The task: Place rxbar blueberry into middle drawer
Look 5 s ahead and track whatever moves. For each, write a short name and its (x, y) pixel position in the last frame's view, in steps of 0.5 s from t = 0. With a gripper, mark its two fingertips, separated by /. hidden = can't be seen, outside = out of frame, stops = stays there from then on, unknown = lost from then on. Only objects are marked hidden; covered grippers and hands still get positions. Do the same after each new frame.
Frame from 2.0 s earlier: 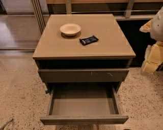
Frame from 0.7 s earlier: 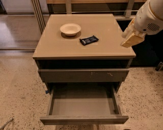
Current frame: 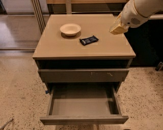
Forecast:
robot gripper with yellow fingers: (110, 32)/(110, 30) (109, 33)/(109, 31) (106, 34)/(106, 32) (102, 35)/(102, 33) (99, 36)/(99, 35) (100, 39)/(101, 34) (99, 44)/(104, 30) (96, 47)/(106, 26) (92, 44)/(103, 27) (88, 44)/(98, 27) (86, 48)/(96, 28)

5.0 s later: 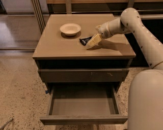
dark blue rxbar blueberry: (89, 40) (89, 40) (89, 40) (89, 40) (88, 41) (88, 41) (88, 41) (89, 42) (91, 46) (93, 50) (94, 53)
robot gripper with yellow fingers: (86, 48)/(96, 28) (86, 48)/(95, 30) (86, 48)/(91, 34) (85, 47)/(89, 35) (85, 44)/(88, 36) (85, 43)/(88, 36) (84, 43)/(88, 37) (86, 45)/(89, 37) (89, 50)/(90, 41) (90, 54)/(91, 44) (90, 58)/(92, 47)

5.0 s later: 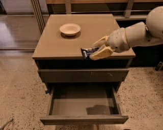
dark blue rxbar blueberry: (94, 53) (93, 70) (92, 87) (91, 100) (89, 103) (87, 107) (87, 106) (88, 107) (89, 107) (88, 106) (87, 105)
robot gripper with yellow fingers: (90, 58)/(92, 47) (90, 75)/(91, 65) (90, 91)/(90, 82) (89, 103)/(89, 95) (87, 107)/(88, 99) (85, 110)/(87, 102) (85, 110)/(87, 102) (85, 110)/(87, 102) (86, 110)/(88, 102) (86, 109)/(88, 101) (85, 108)/(86, 100)

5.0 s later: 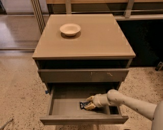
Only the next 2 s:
robot gripper with yellow fingers: (85, 108)/(86, 100) (85, 108)/(86, 99) (85, 108)/(87, 97) (85, 109)/(88, 95) (87, 113)/(91, 91)

